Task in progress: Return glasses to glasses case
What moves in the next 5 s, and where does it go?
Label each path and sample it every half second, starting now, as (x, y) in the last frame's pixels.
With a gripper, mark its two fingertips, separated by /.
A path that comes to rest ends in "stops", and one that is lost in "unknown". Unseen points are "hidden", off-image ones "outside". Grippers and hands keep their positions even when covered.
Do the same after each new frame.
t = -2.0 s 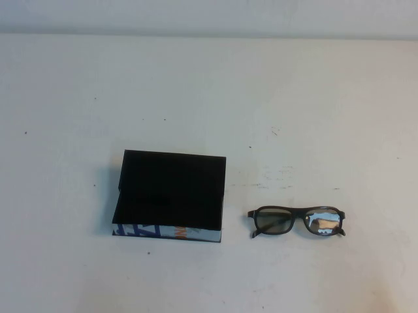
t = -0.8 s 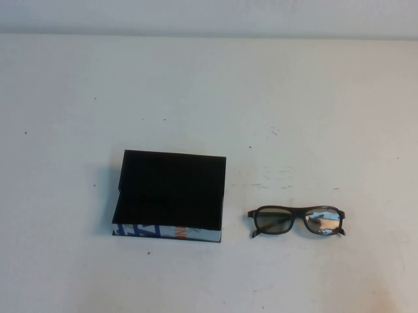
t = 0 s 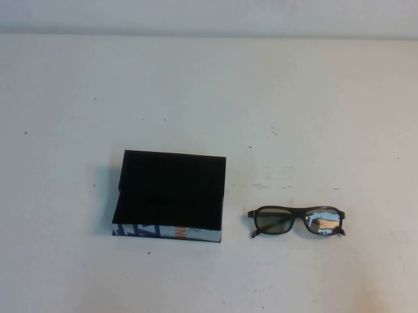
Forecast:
dark-framed glasses: (297, 221) (297, 221) (297, 221) (297, 221) (297, 221) (297, 221) (297, 221) (297, 221) (278, 210) (254, 196) (223, 188)
robot's right gripper: outside outside (408, 266)/(408, 266) (383, 259)/(383, 259) (315, 221)/(315, 221) (296, 218)/(295, 206) (301, 220)/(297, 195) (298, 227)/(294, 203) (299, 230)/(295, 213) (309, 235)/(308, 231) (212, 189)/(211, 184)

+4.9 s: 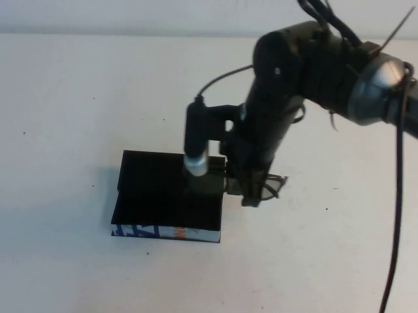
dark-framed glasses: (235, 185) (172, 200) (172, 205) (171, 207) (169, 205) (169, 206) (171, 211) (172, 214) stops
robot's right gripper: (235, 189)/(235, 184) (171, 203)/(171, 198) (172, 212)/(172, 207) (170, 214)/(170, 209) (168, 214)/(169, 210) (163, 209)/(163, 204) (169, 217)/(170, 212) (168, 219)/(169, 211) (164, 198)/(168, 179) (246, 137)/(246, 137) (253, 122)/(253, 122)

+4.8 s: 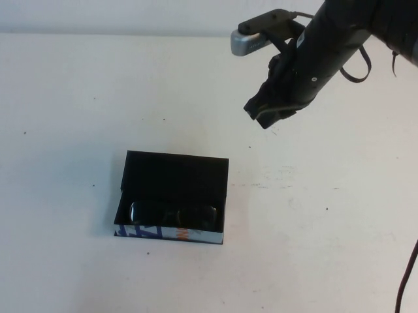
black glasses case: (172, 197) (172, 197) (172, 197) (172, 197) (172, 197) (172, 197) (172, 197) (172, 197) (172, 202) (170, 213) (169, 217)
robot's left gripper: outside outside (7, 263)/(7, 263) (121, 254)/(121, 254) (145, 246)/(145, 246) (148, 248)/(148, 248) (148, 248)/(148, 248) (148, 248)/(148, 248) (148, 248)/(148, 248) (146, 247)/(146, 247) (103, 230)/(103, 230)
robot's right gripper: (263, 122)/(263, 122) (247, 135)/(247, 135) (237, 130)/(237, 130) (233, 125)/(233, 125) (215, 114)/(215, 114) (207, 135)/(207, 135) (206, 144)/(206, 144) (203, 152)/(203, 152) (191, 160)/(191, 160) (188, 199)/(188, 199) (180, 211)/(180, 211)

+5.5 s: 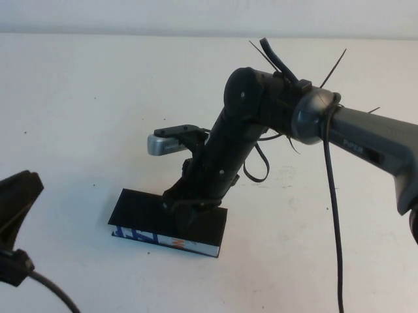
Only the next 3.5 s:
robot's left gripper: (40, 181)/(40, 181) outside outside stops
robot's right gripper: (180, 226)/(180, 226) (196, 191)/(196, 191) (303, 207)/(303, 207) (410, 259)/(410, 259) outside outside outside outside

